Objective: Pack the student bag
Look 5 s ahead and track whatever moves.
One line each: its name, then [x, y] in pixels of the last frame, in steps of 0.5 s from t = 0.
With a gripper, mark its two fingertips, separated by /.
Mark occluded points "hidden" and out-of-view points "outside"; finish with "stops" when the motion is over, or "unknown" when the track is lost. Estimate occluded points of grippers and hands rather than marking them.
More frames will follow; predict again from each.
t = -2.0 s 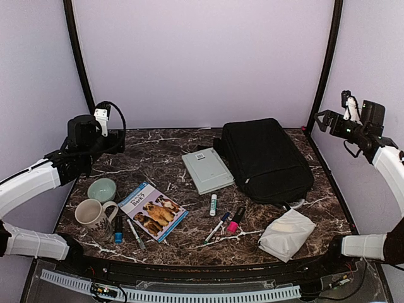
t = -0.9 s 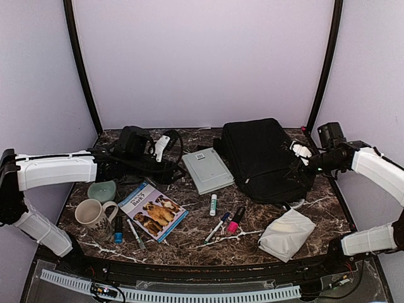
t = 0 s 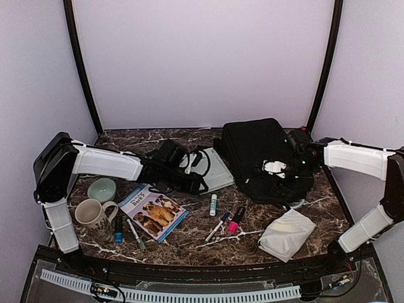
pale green wrapped notebook: [208, 170] [208, 170] [208, 170] [208, 170] [209, 170] [209, 170] [209, 170] [194, 172] [196, 168] stops
robot's left gripper: [198, 189]/[208, 190] [223, 179]/[232, 180] [222, 170]/[231, 170] [201, 172]/[209, 172] [198, 169]/[206, 171] [223, 159]/[231, 162] [226, 165]/[234, 167] [209, 174]/[217, 177] [202, 187]/[210, 191] [178, 160]/[191, 163] [168, 147]/[181, 147]
robot's right gripper: [273, 194]/[275, 180] [289, 205]/[290, 187] [283, 197]/[283, 194] [278, 184]/[278, 184] [287, 166]/[287, 166] [289, 165]/[289, 165] [288, 164]/[288, 164] [287, 161]/[287, 160] [285, 168]/[289, 163] [256, 168]/[262, 158] [217, 167]/[227, 165]

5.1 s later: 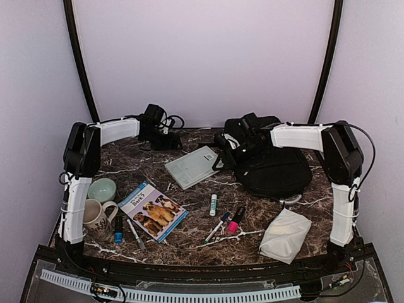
pale green wrapped notebook: [196, 167] [195, 168] [194, 171] [189, 174] [184, 178] [183, 178] [182, 178] [183, 178] [185, 177] [184, 174] [182, 163]
robot's left gripper: [168, 149]/[182, 149] [172, 160]/[184, 158] [174, 186]/[186, 184] [168, 188]/[181, 184] [166, 192]/[178, 188] [158, 179]/[172, 175] [161, 186]/[173, 180] [168, 189]/[175, 179] [171, 181]/[175, 173] [170, 179]/[174, 174] [168, 171]/[170, 168]
robot's right gripper: [214, 169]/[225, 167] [208, 175]/[220, 175] [203, 172]/[213, 173] [199, 177]/[207, 178] [194, 185]/[203, 186] [194, 185]/[203, 186] [195, 185]/[203, 184] [196, 184]/[203, 184] [196, 184]/[203, 184] [195, 184]/[203, 183] [199, 183]/[207, 182]

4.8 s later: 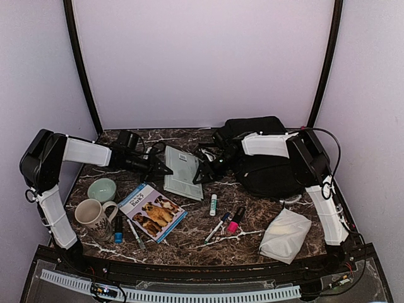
black backpack: [266, 158] [266, 158] [266, 158] [266, 158] [266, 158] [266, 158] [266, 158] [266, 158] [266, 158] [265, 158] [255, 161]
pale green wrapped notebook: [184, 174] [178, 145] [192, 139] [200, 132] [204, 131] [206, 131] [242, 123] [290, 130] [301, 136] stops
robot's left gripper: [170, 177]/[172, 174] [164, 149]/[166, 147] [173, 145]/[174, 143] [180, 141]/[180, 139] [186, 142]/[185, 140] [187, 144]/[187, 142] [197, 136]/[199, 133] [237, 152]/[244, 156] [261, 183]/[264, 196] [258, 189]/[259, 191] [242, 191]/[242, 192]
robot's right gripper: [195, 184]/[203, 183] [213, 159]/[221, 159] [234, 149]/[241, 146] [224, 139]/[228, 139] [218, 139]/[219, 141] [219, 138]/[219, 141] [247, 133]/[247, 135] [299, 140]/[301, 140] [307, 145]/[310, 145] stops

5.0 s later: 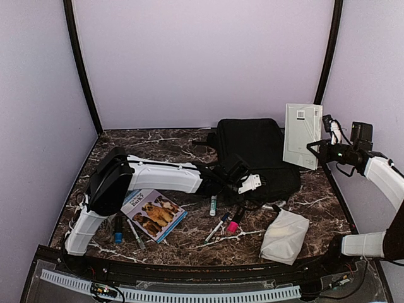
black backpack: [256, 161] [251, 165] [252, 165] [252, 165] [252, 164] [252, 161] [252, 158] [252, 154] [252, 151] [254, 154] [257, 156]
pale green wrapped notebook: [302, 136] [302, 136] [302, 136] [302, 136] [304, 129] [310, 107] [298, 126] [287, 150] [276, 173] [266, 181] [262, 174]
robot's left gripper: [242, 191]/[242, 192] [245, 199]/[247, 203] [264, 187]/[269, 202] [261, 196]/[267, 210] [261, 196]/[261, 196] [261, 175]/[261, 175] [252, 136]/[252, 136] [246, 131]/[247, 131] [250, 122]/[250, 123] [254, 131]/[254, 131] [260, 138]/[261, 139]
robot's right gripper: [309, 145]/[312, 145] [308, 146]/[311, 145] [308, 146]/[311, 145] [308, 146]/[311, 145] [308, 146]/[311, 145] [319, 115]/[321, 114] [310, 130]/[311, 129] [304, 153]/[305, 151] [294, 178]/[295, 177] [280, 181]/[280, 183] [275, 173]/[276, 176]

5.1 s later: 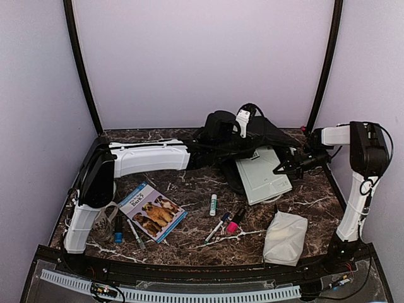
black backpack: [257, 156] [258, 157] [259, 157] [265, 157] [267, 156] [265, 158] [261, 161] [261, 162] [261, 162] [260, 162] [256, 159]
pale green wrapped notebook: [262, 172] [258, 167] [259, 165] [266, 164] [267, 166] [266, 171] [263, 174] [262, 174] [262, 174] [261, 174] [254, 160]
robot's left gripper: [261, 139]/[261, 139] [261, 145]/[262, 145] [263, 147]/[263, 148] [264, 146]/[265, 146] [266, 143]/[266, 143] [263, 138]/[263, 138] [259, 140]/[260, 140] [259, 143]/[260, 144] [260, 146]/[260, 146] [260, 147]/[260, 147] [256, 144]/[256, 145]
robot's right gripper: [275, 172]/[275, 175] [269, 170]/[269, 173] [269, 173]/[269, 177] [272, 162]/[278, 170] [275, 166]/[282, 171] [276, 172]/[287, 175] [275, 188]/[282, 182] [270, 193]/[271, 184] [271, 193]/[272, 177] [269, 194]/[269, 180] [263, 177]/[265, 167]

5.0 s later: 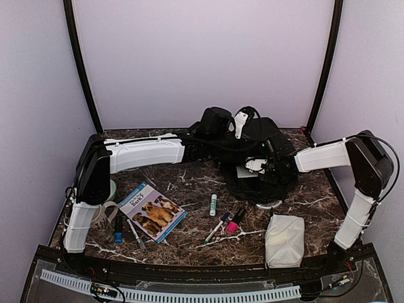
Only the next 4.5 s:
robot's left gripper: [256, 144]/[256, 144] [255, 146]/[255, 146] [252, 143]/[252, 143] [245, 149]/[249, 151] [205, 154]/[219, 161] [155, 179]/[173, 181] [136, 195]/[157, 189] [126, 207]/[145, 197] [125, 211]/[143, 201] [123, 214]/[140, 202]
robot's right gripper: [263, 174]/[265, 165] [262, 168]/[265, 160] [262, 174]/[265, 163] [266, 196]/[267, 185] [252, 164]/[254, 153] [215, 166]/[219, 157] [193, 195]/[196, 187] [195, 198]/[198, 190] stops

